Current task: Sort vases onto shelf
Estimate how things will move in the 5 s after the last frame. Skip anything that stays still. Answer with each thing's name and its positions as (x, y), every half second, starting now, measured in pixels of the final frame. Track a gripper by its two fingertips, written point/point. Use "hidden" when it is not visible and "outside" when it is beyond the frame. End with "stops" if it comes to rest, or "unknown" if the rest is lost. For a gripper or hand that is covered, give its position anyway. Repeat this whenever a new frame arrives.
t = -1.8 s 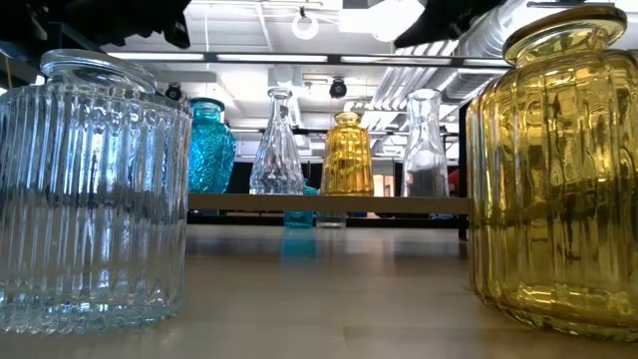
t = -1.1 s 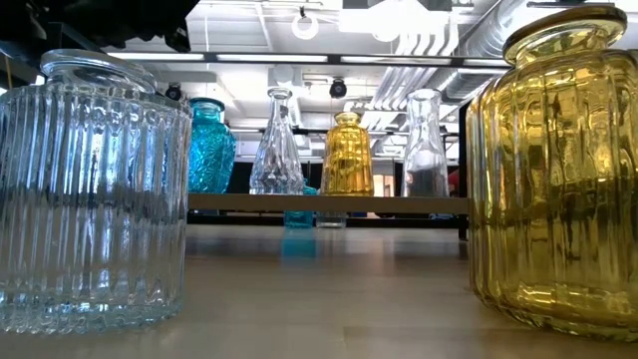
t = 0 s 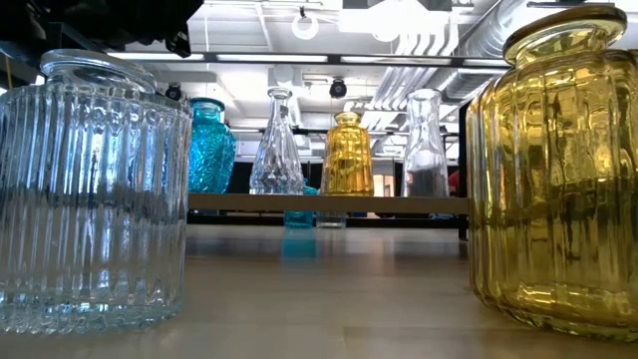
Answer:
robot's right gripper: outside outside outside outside outside outside outside outside outside outside outside/(416, 4)

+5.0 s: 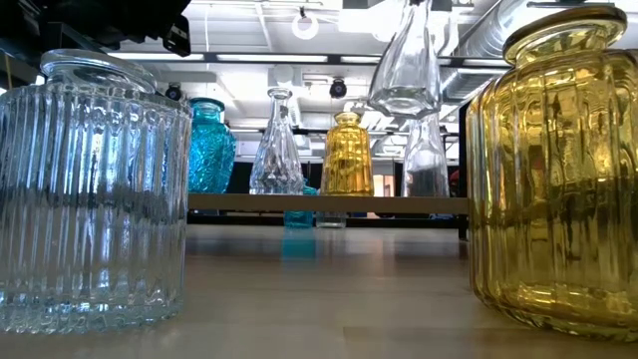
clear tapered glass vase: (408, 60) (423, 83) (437, 106) (448, 132) (451, 138) (451, 139) (451, 139) (451, 139) (450, 140) stops
robot's right gripper: outside/(416, 4) (456, 40)/(445, 48) (444, 54)/(437, 60) (456, 86)/(448, 89) (455, 86)/(446, 91) (451, 73)/(441, 78) (450, 40)/(444, 48) (468, 120)/(467, 120) (452, 121)/(452, 121) (453, 115)/(453, 115) (450, 121)/(450, 121)

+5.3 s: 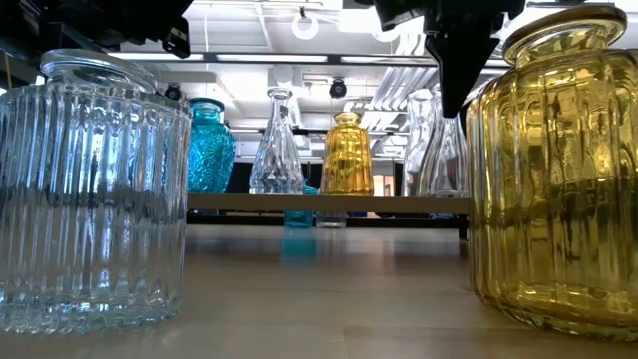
robot's right gripper: (448, 120)/(448, 120) (444, 120)/(444, 120) (420, 46)/(420, 46) (425, 8)/(425, 8) (474, 81)/(475, 81) (488, 151)/(513, 152) (481, 174)/(509, 174) (480, 184)/(505, 183) (485, 183)/(502, 182) (484, 153)/(500, 154) (453, 47)/(467, 51)

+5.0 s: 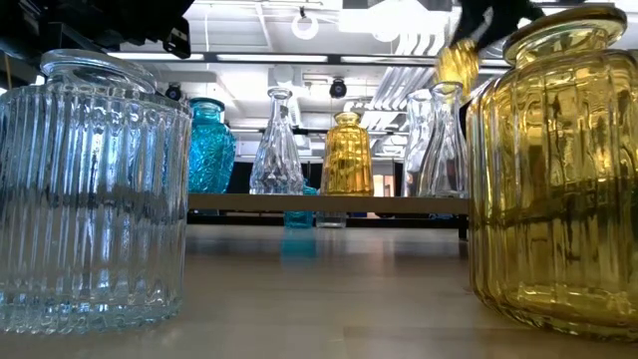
amber diamond-patterned vase: (457, 69) (388, 7) (347, 43) (352, 112) (357, 137) (357, 146) stops
robot's right gripper: (453, 47)/(467, 51) outside outside/(342, 14) (339, 74)/(345, 81) (344, 106)/(351, 109) (348, 108)/(358, 109) (348, 38)/(352, 47) (368, 122)/(367, 122) (364, 139)/(364, 138) (363, 139)/(363, 139) (356, 129)/(356, 128)

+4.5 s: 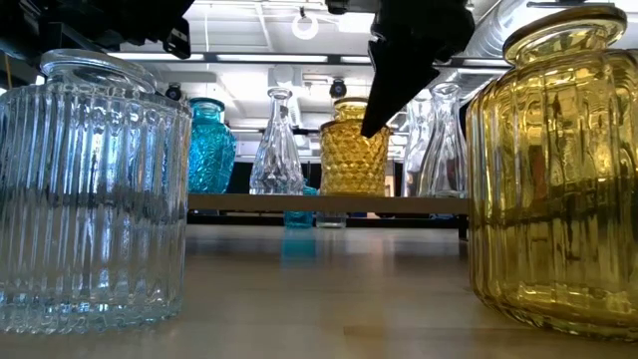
robot's right gripper: (363, 139)/(363, 139) (356, 129)/(356, 128) (348, 133)/(349, 132) (383, 20)/(383, 20) outside outside outside stops

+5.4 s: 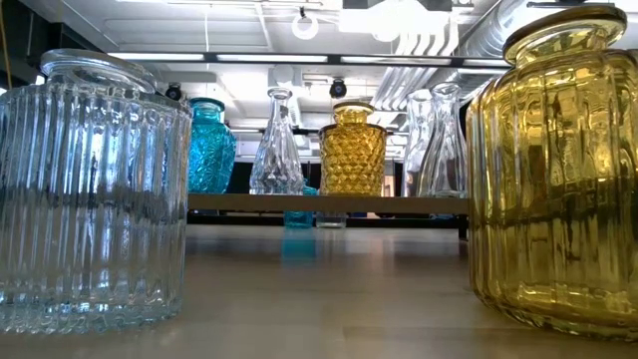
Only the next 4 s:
clear ribbed bottle vase: hidden hidden hidden (232, 66) (257, 127) (243, 133) (243, 133) (247, 134) (249, 136)
robot's left gripper: outside outside outside (225, 43)/(224, 41) (243, 81)/(244, 79) (246, 84)/(246, 78) (250, 38)/(249, 33) (218, 81)/(218, 81) (239, 114)/(239, 114)

